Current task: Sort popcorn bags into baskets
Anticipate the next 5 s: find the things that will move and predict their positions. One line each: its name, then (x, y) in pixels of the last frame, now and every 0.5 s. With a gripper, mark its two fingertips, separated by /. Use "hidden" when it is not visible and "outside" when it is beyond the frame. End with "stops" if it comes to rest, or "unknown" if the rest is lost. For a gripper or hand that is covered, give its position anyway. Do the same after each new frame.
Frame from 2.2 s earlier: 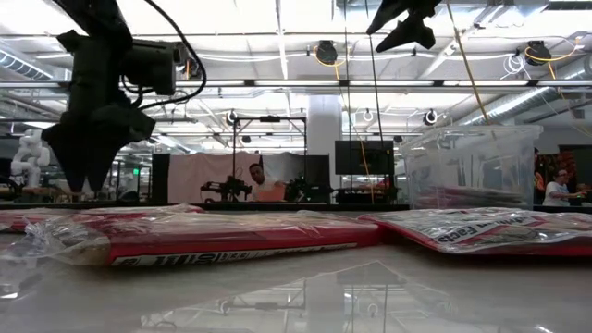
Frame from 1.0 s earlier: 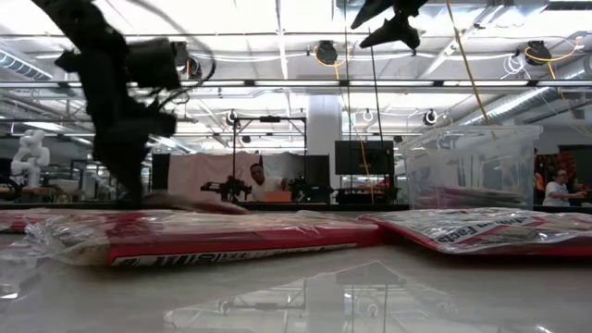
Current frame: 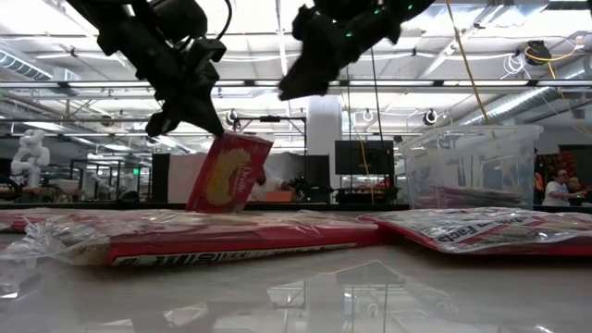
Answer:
red popcorn bag: (229, 174) (239, 159) (246, 148) (288, 114) (322, 54) (307, 2) hidden hidden hidden (305, 27) (308, 66)
robot's left gripper: (222, 132)/(222, 132) (236, 98)/(236, 98) (244, 93)/(246, 84) (246, 95)/(253, 74) (251, 87)/(257, 67) (270, 15)/outside outside outside outside (285, 56)/(285, 54) (273, 85)/(273, 83)
robot's right gripper: (283, 85)/(285, 96) (260, 118)/(255, 124) (269, 122)/(268, 122) (307, 90)/(308, 91) (344, 38)/(345, 39) outside outside outside outside outside (324, 13)/(329, 33)

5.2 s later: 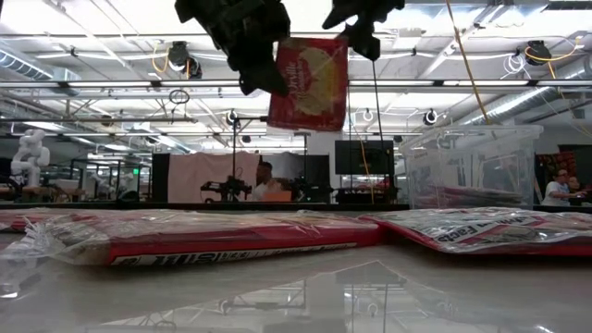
red popcorn bag: (309, 84) (318, 78) (336, 66) (396, 53) (432, 77) (458, 108) (456, 145) (438, 183) (437, 185) (437, 183) (438, 178)
robot's left gripper: (285, 94)/(285, 93) (295, 90)/(294, 88) (291, 74)/(293, 70) (279, 80)/(289, 70) (276, 83)/(285, 73) (277, 82)/(286, 70) (279, 79)/(291, 66) (289, 66)/(301, 49) (249, 105)/(263, 93) (212, 140)/(230, 126) (213, 137)/(230, 124)
robot's right gripper: (327, 26)/(330, 45) (336, 50)/(336, 60) (344, 42)/(344, 43) (401, 26)/(401, 28) (438, 59)/(438, 59) (458, 88)/(458, 89) (452, 122)/(452, 123) (448, 130)/(455, 131) (423, 101)/(434, 108) (426, 147)/(446, 154) (429, 166)/(447, 171)

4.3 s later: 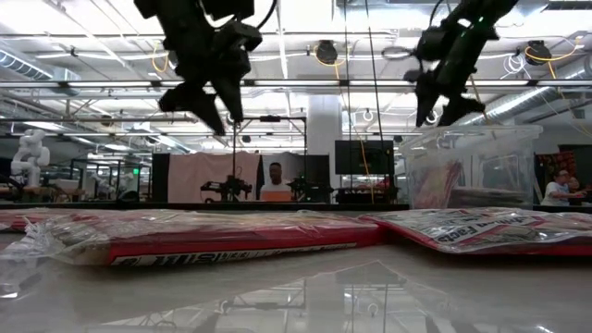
red popcorn bag: (437, 186) (438, 181) (439, 175) (446, 165) (460, 158) (466, 167) (464, 176) (462, 185) stops
robot's left gripper: (224, 134)/(240, 121) (212, 137)/(229, 123) (214, 138)/(231, 125) (218, 139)/(233, 127) (221, 140)/(234, 129) (220, 140)/(233, 128) (221, 139)/(232, 127) (217, 144)/(228, 133) (216, 150)/(227, 141) (110, 186)/(119, 179) (54, 178)/(51, 170)
robot's right gripper: (418, 124)/(435, 132) (429, 154)/(449, 159) (437, 169)/(443, 171) (454, 133)/(454, 133) (456, 132)/(456, 132) (470, 146)/(474, 146) (471, 146)/(480, 144) (468, 128)/(476, 127) (422, 66)/(430, 71) (396, 43)/(402, 51) (393, 32)/(399, 42)

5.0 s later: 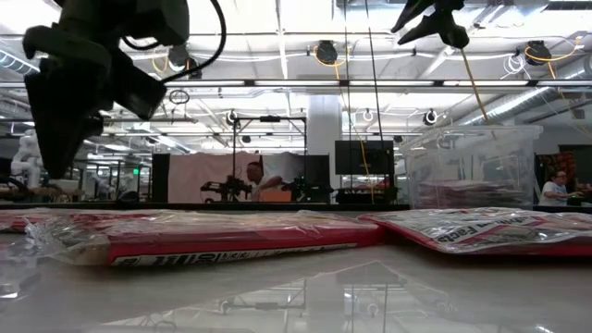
red popcorn bag: (37, 220) (39, 220) (41, 219) (49, 219) (81, 218) (113, 218) (139, 217) (141, 217) (190, 185) (239, 152) (272, 112)
robot's left gripper: (54, 178)/(51, 170) (12, 162)/(13, 151) (26, 191)/(43, 169) (59, 232)/(72, 216) (147, 187)/(147, 187) (195, 136)/(195, 136) (128, 190)/(126, 178) (142, 206)/(137, 203) (156, 226)/(155, 225) (227, 139)/(227, 139) (265, 62)/(265, 61)
robot's right gripper: (393, 32)/(399, 42) (394, 29)/(399, 39) (386, 31)/(391, 42) (385, 30)/(390, 41) (377, 19)/(382, 31) (345, 14)/(349, 27) (332, 14)/(337, 29) (339, 23)/(344, 37) (339, 23)/(344, 37) (332, 14)/(337, 29) outside/(328, 5)

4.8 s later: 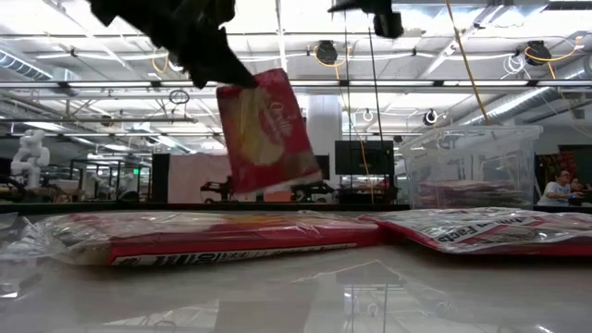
red popcorn bag: (268, 132) (278, 82) (288, 31) (299, 8) (312, 8) (330, 5) (342, 0) hidden hidden hidden hidden
robot's left gripper: (256, 86)/(256, 86) (273, 36)/(273, 36) outside outside outside (266, 5)/outside (287, 38)/(295, 23) outside outside outside outside
robot's right gripper: outside/(332, 10) outside/(321, 10) (326, 13)/(331, 31) outside/(299, 5) (300, 4)/(300, 5) outside outside outside outside outside outside

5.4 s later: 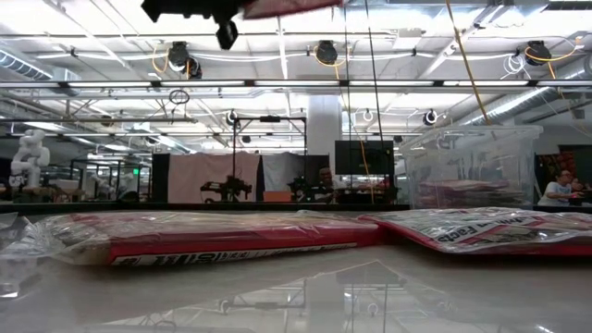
red popcorn bag: (291, 3) (287, 9) (282, 15) (297, 20) (342, 23) (376, 49) (409, 82) (436, 116) (440, 154) (441, 177) (441, 182)
robot's left gripper: outside (243, 1)/outside (248, 7)/(247, 4) (248, 6)/(246, 2) (254, 40)/(253, 20) (249, 46)/(254, 26) (261, 46)/(265, 35) (259, 55)/(263, 44) (258, 57)/(262, 46) (258, 57)/(262, 47) (238, 77)/(243, 66)
robot's right gripper: outside outside outside/(315, 19) (314, 4)/(315, 6) (356, 10)/(356, 11) (411, 17)/(412, 18) (437, 41)/(439, 41) (445, 110)/(446, 110) (450, 141)/(451, 142) (446, 144)/(457, 148) (432, 108)/(444, 115)

